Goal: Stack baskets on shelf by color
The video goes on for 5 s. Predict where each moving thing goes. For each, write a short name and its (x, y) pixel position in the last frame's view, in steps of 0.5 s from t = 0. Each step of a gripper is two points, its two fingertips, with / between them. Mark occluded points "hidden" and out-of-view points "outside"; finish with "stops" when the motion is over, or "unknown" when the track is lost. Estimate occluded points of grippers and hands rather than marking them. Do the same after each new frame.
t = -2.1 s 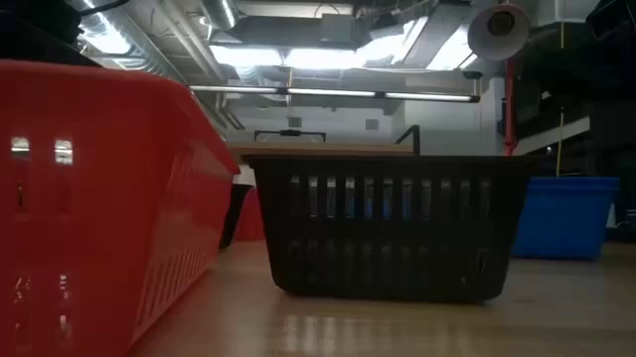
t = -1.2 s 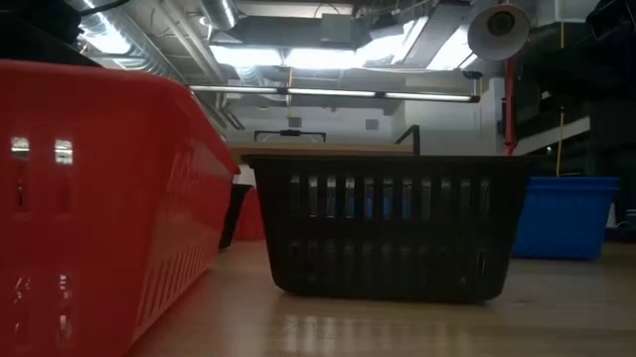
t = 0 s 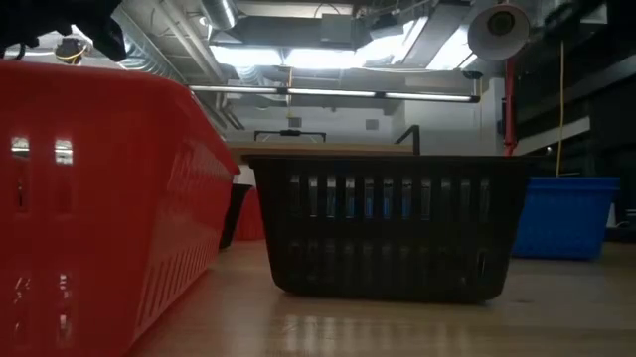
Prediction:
blue plastic basket: (376, 217) (376, 217) (376, 217) (376, 217) (369, 173) (360, 117) (360, 103) (365, 115) (371, 128) stops
red plastic basket: (253, 213) (253, 213) (253, 213) (253, 213) (253, 213) (253, 213) (253, 213) (253, 213) (253, 213) (251, 192) (245, 112)
robot's left gripper: outside outside (173, 8)/outside (170, 30)/(163, 18) (162, 92)/(155, 84) (188, 134)/(183, 128) (236, 147)/(231, 144) (232, 186)/(225, 186) (223, 197)/(215, 198) (222, 213)/(221, 213) (236, 82)/(236, 82)
robot's right gripper: outside (502, 54)/(495, 66) (398, 175)/(395, 173) (392, 228)/(389, 224) (364, 135)/(364, 135) (349, 67)/(349, 67) (378, 123)/(378, 123) (377, 130)/(377, 130) (378, 122)/(376, 125) (376, 48)/(379, 58) outside

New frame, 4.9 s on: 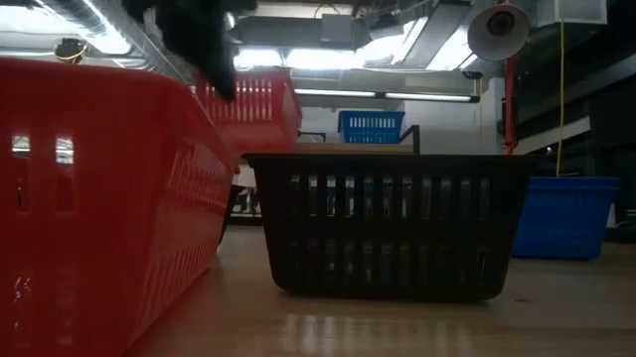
red plastic basket: (248, 112) (232, 111) (231, 117) (230, 123) stops
black plastic basket: hidden hidden hidden hidden hidden hidden hidden hidden hidden (397, 12) (320, 68)
robot's left gripper: (235, 98)/(235, 98) (220, 104)/(220, 104) (215, 126)/(215, 126) (221, 117)/(219, 116) (232, 51)/(229, 47) (226, 8)/outside outside (185, 17)/(180, 3) outside outside outside
robot's right gripper: outside outside outside/(633, 4) outside outside outside outside outside outside (447, 21)/(447, 21) (294, 85)/(294, 85)

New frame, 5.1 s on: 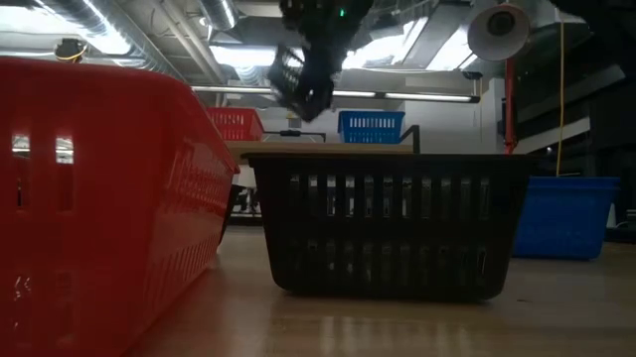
black plastic basket: (301, 82) (299, 97) (298, 111) (296, 125) stops
robot's right gripper: (296, 102)/(296, 102) (302, 130)/(302, 130) (305, 137)/(305, 137) (297, 133)/(300, 134) (298, 133)/(302, 134) (291, 114)/(295, 115) (317, 107)/(317, 110) (318, 126)/(319, 125) (306, 83)/(307, 86) outside outside

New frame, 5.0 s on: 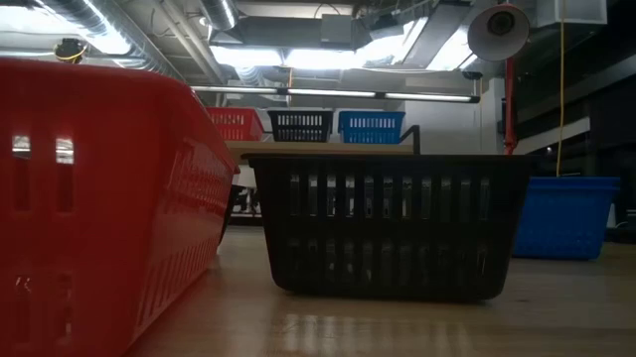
red plastic basket: hidden hidden hidden hidden hidden (105, 2) (133, 23) (180, 58) (227, 93) (229, 96) (230, 106)
black plastic basket: (196, 216) (196, 216) (196, 216) (196, 216) (206, 216) (221, 216) (227, 216) stops
robot's left gripper: outside outside outside outside outside outside outside (208, 66)/(208, 66) (217, 102)/(217, 102) stops
robot's right gripper: outside outside outside outside (577, 138)/(564, 136) (537, 149)/(526, 146) (472, 129)/(464, 130) (410, 83)/(407, 91) (407, 80)/(405, 89) (408, 80)/(407, 89) (414, 80)/(411, 90)

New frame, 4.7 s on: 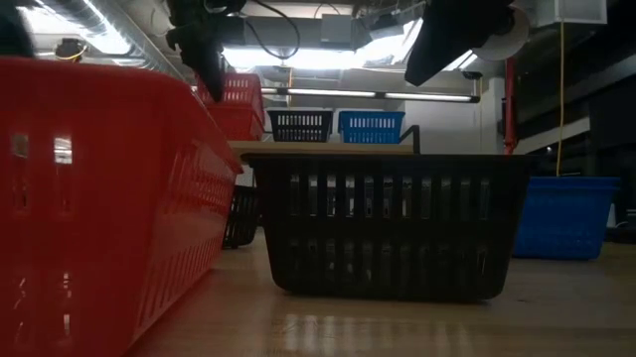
red plastic basket: (230, 97) (230, 112) (231, 121) stops
black plastic basket: (390, 226) (390, 226) (390, 226) (393, 225) (366, 97) (346, 2) (317, 60) (304, 92) (304, 106) (304, 114) (304, 118)
robot's left gripper: (222, 104)/(220, 102) (222, 104)/(220, 103) (232, 56)/(229, 53) (231, 46)/(228, 41) (198, 40)/(196, 30) (150, 12)/outside (176, 40)/(172, 27) (178, 45)/(177, 35) (179, 45)/(177, 35) (179, 45)/(177, 35) (206, 46)/(205, 33)
robot's right gripper: (413, 80)/(410, 89) (415, 80)/(412, 89) (419, 126)/(411, 137) (465, 208)/(446, 210) (411, 114)/(411, 114) outside (319, 70)/(319, 70) (312, 92)/(312, 92) (312, 102)/(313, 102) (307, 92)/(308, 94) (363, 8)/(359, 25)

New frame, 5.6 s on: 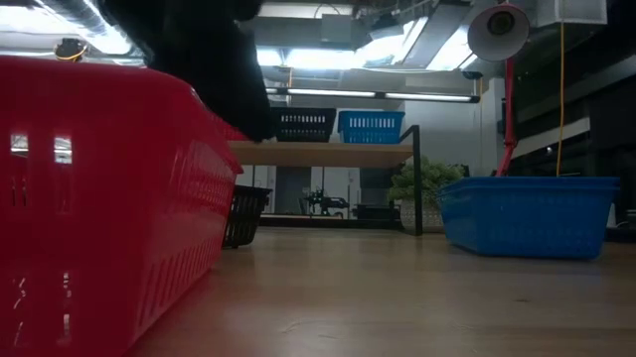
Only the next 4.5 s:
black plastic basket: (227, 216) (227, 216) (227, 216) (273, 95) (298, 36) (297, 74) (306, 95) hidden hidden hidden
red plastic basket: (94, 203) (94, 203) (107, 134) (138, 177) (157, 203) stops
robot's left gripper: (270, 133)/(278, 129) (257, 176)/(268, 179) (225, 225)/(236, 230) (269, 123)/(269, 123) (278, 38)/(278, 38) (296, 80)/(296, 80) (305, 97)/(305, 97) (305, 102)/(305, 101) (312, 64)/(312, 63) (300, 103)/(301, 104)

